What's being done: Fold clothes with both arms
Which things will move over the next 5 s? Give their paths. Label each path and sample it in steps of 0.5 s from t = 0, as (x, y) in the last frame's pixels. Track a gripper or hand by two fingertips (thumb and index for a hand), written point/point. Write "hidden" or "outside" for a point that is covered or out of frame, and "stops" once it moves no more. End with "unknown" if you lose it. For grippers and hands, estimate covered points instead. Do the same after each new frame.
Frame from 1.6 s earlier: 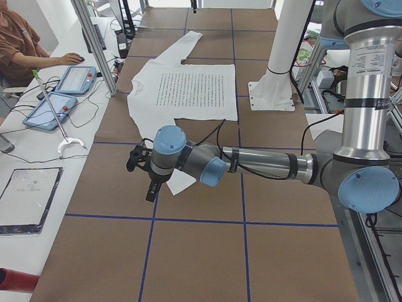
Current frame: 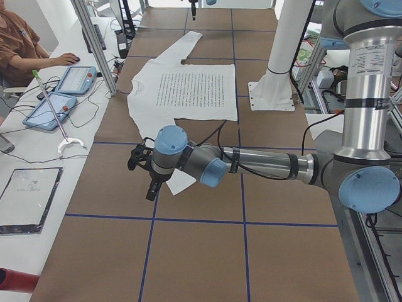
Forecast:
robot's right gripper: (195, 19)/(194, 15) (194, 28)/(195, 24) (197, 33)/(200, 29) (199, 35)/(202, 31) (200, 36)/(202, 33) (201, 35)/(202, 35) (200, 34)/(200, 34) (192, 32)/(192, 32) (179, 40)/(179, 40) (168, 62)/(168, 62) (169, 81)/(169, 81)

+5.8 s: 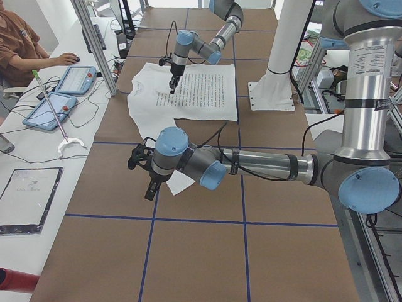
robot's left gripper: (150, 195)/(160, 175) (150, 195)/(160, 175) (150, 195)/(160, 175) (150, 195)/(160, 175) (155, 188)/(165, 169) (170, 182)/(175, 164) (180, 176)/(181, 161) (188, 176)/(188, 163) (191, 183)/(191, 171) (193, 185)/(193, 174) (192, 180)/(192, 179)
robot's right gripper: (172, 93)/(172, 93) (172, 95)/(172, 95) (169, 98)/(169, 98) (171, 103)/(173, 101) (172, 99)/(177, 94) (176, 79)/(181, 75) (180, 69)/(185, 65) stops

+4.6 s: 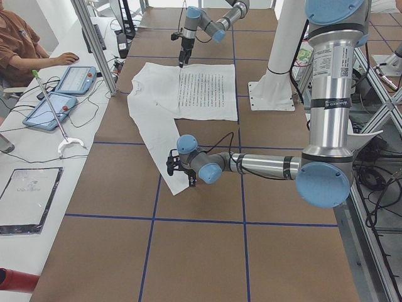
white long-sleeve shirt: (176, 104) (176, 104) (176, 103) (176, 102) (178, 98) (180, 94) (181, 92) stops
person's hand: (72, 57)/(79, 59) (69, 55)/(76, 57) (67, 53)/(73, 55) (65, 51)/(70, 52) (65, 50)/(71, 54) (65, 50)/(72, 56) (66, 51)/(73, 57) (67, 52)/(73, 58) stops
robot's left gripper: (193, 185)/(193, 174) (192, 179)/(192, 179) (191, 169)/(191, 169) (179, 136)/(179, 136) (168, 91)/(168, 91) (167, 67)/(167, 67) (174, 57)/(174, 57) (181, 58)/(181, 57) (183, 57)/(183, 56) (185, 57)/(185, 46) (192, 63)/(193, 51)
robot's right gripper: (181, 68)/(186, 64) (182, 68)/(186, 64) (182, 68)/(186, 64) (181, 66)/(186, 63) (181, 63)/(185, 59) (180, 58)/(185, 54) (183, 51)/(187, 47) (186, 46)/(189, 42) (187, 46)/(190, 41) (187, 46)/(190, 42) (192, 58)/(196, 54)

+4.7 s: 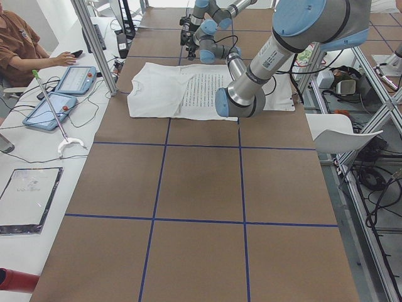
black computer mouse: (77, 54) (77, 54) (77, 55) (77, 55) (76, 54) (75, 54) (75, 54) (75, 53) (74, 54) (71, 54) (68, 54)
robot's left gripper: (187, 58)/(187, 46) (195, 67)/(196, 55) (195, 68)/(197, 56) (195, 68)/(197, 56) (195, 69)/(197, 57) (195, 70)/(197, 57) (195, 69)/(197, 57) (195, 71)/(196, 58) (210, 91)/(208, 79) (228, 111)/(225, 101) (232, 118)/(228, 110)
robot's right gripper: (187, 50)/(191, 45) (197, 62)/(203, 58) (214, 65)/(221, 62) (227, 65)/(233, 61) (229, 67)/(235, 64) (230, 66)/(235, 63) (231, 66)/(234, 64) (234, 65)/(234, 65) stops

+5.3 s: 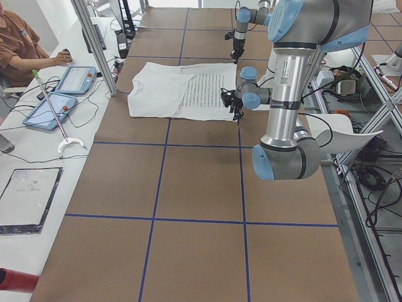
black computer mouse: (67, 55) (71, 57) stops
person's hand: (65, 51)/(70, 54) (69, 54)/(74, 56) (71, 55)/(78, 57) stops
robot's left gripper: (233, 120)/(230, 112) (235, 122)/(232, 115) (236, 123)/(233, 117) (237, 120)/(236, 119) (237, 118)/(237, 118) (243, 113)/(243, 113) (247, 114)/(247, 114) (249, 110)/(249, 110) (237, 101)/(237, 101) (215, 98)/(215, 98) (194, 98)/(194, 98)
robot's right gripper: (235, 64)/(236, 64) (235, 64)/(236, 64) (235, 64)/(236, 64) (235, 64)/(236, 64) (235, 64)/(235, 64) (235, 64)/(236, 64) (236, 65)/(236, 65) (237, 62)/(237, 62) (231, 58)/(232, 58) (219, 57)/(219, 57) (202, 53)/(203, 53)

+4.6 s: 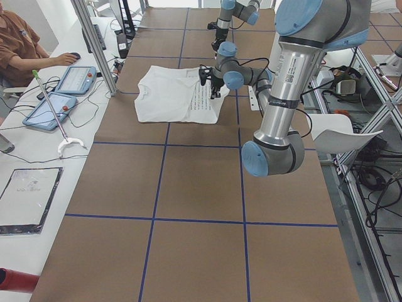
white long-sleeve shirt: (181, 94) (177, 94) (173, 94) (169, 94) (168, 94) stops
robot's left gripper: (212, 98)/(212, 98) (192, 98)/(192, 98) (180, 101)/(180, 101) (165, 103)/(165, 103) (157, 106)/(157, 106) (149, 111)/(149, 110) (144, 117)/(144, 117) (144, 119)/(144, 118) (143, 120)/(143, 117) (140, 119)/(140, 116) (140, 117)/(141, 114)
robot's right gripper: (217, 57)/(217, 57) (200, 52)/(201, 52) (185, 51)/(185, 51) (169, 52)/(170, 52) (160, 55)/(160, 55) (156, 59)/(157, 59) (156, 60)/(156, 60) (155, 61)/(156, 61) (153, 61)/(157, 59) (165, 61)/(171, 59) (185, 66)/(192, 64)

